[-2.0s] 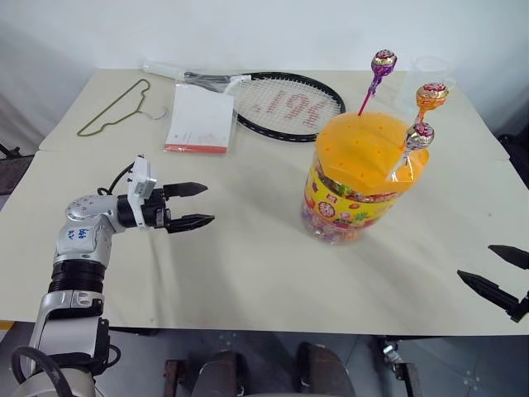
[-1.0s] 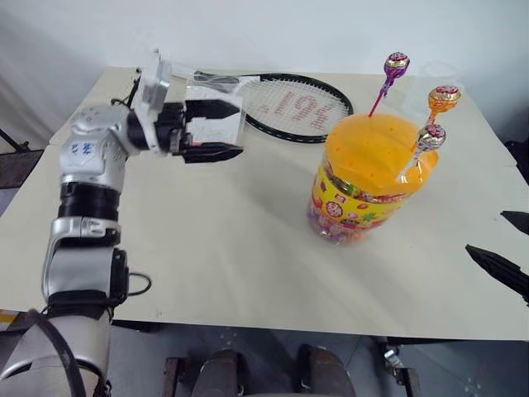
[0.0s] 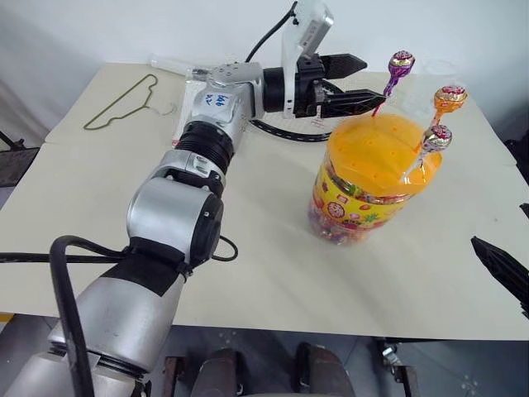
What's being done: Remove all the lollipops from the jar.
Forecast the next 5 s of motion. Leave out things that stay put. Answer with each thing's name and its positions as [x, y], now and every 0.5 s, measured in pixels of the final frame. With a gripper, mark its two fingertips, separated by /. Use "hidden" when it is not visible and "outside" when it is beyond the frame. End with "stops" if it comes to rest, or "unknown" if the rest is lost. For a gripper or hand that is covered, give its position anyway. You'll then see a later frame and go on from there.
purple lollipop: [394, 79] [394, 79] [413, 31] [277, 64] [241, 118] [206, 172] [178, 215] [177, 215] [178, 215] [176, 215] [173, 216]
left gripper: [367, 65]/[386, 98] [393, 82]/[405, 102] [416, 26]/[425, 33] [279, 61]/[285, 68] [247, 116]/[252, 122] [215, 171]/[220, 176] [191, 202]/[196, 207] [212, 139]/[224, 169] [241, 128]/[229, 175] [237, 132]/[225, 178] [236, 136]/[223, 184]
right gripper: [519, 205]/[471, 238] [527, 202]/[474, 235] [527, 194]/[476, 227] [498, 191]/[456, 232] [493, 191]/[456, 231] [489, 191]/[456, 231] [493, 188]/[460, 228] [475, 176]/[441, 220] [447, 160]/[414, 203] [443, 124]/[413, 170] [418, 111]/[394, 156]

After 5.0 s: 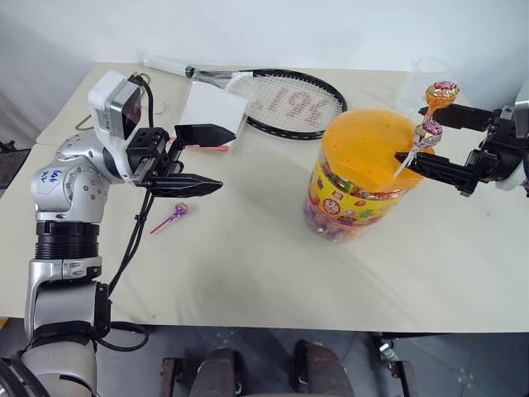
orange lollipop: [436, 106] [438, 97] [445, 75] [525, 45] [499, 108] [473, 170] [427, 215] [423, 216] stops
silver and pink lollipop: [422, 143] [447, 138] [454, 140] [456, 139] [455, 139] [454, 138] [453, 138] [454, 139] [455, 139] [455, 140] [504, 68]
left gripper: [236, 136]/[223, 184] [238, 136]/[224, 186] [238, 136]/[224, 186] [238, 136]/[224, 187] [236, 142]/[225, 190] [233, 147]/[227, 192] [231, 147]/[227, 191] [232, 138]/[229, 182] [236, 130]/[231, 174] stops
right gripper: [418, 111]/[394, 156] [405, 114]/[401, 122] [409, 95]/[406, 103] [501, 35]/[495, 41] [491, 112]/[479, 116] [481, 188]/[464, 190] [476, 249]/[443, 247] [464, 194]/[426, 212] [449, 139]/[408, 174] [431, 130]/[418, 143] [474, 67]/[469, 74]

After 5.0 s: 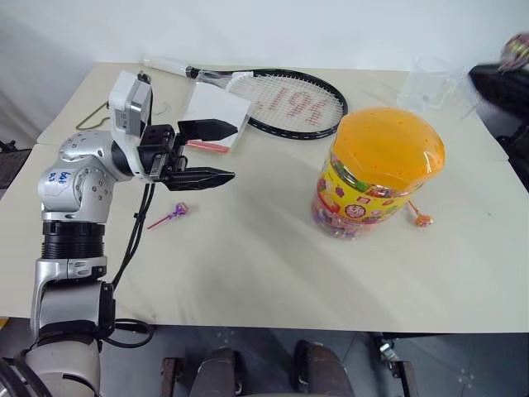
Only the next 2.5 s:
silver and pink lollipop: [504, 68] hidden [508, 225] [486, 223] stops
left gripper: [238, 130]/[235, 175] [237, 136]/[234, 180] [236, 142]/[234, 187] [232, 143]/[232, 188] [222, 158]/[228, 193] [212, 176]/[222, 200]
right gripper: [474, 67]/[469, 74] outside [499, 223]/[493, 225] [492, 210]/[471, 219] [476, 201]/[445, 227] [430, 219]/[411, 256]

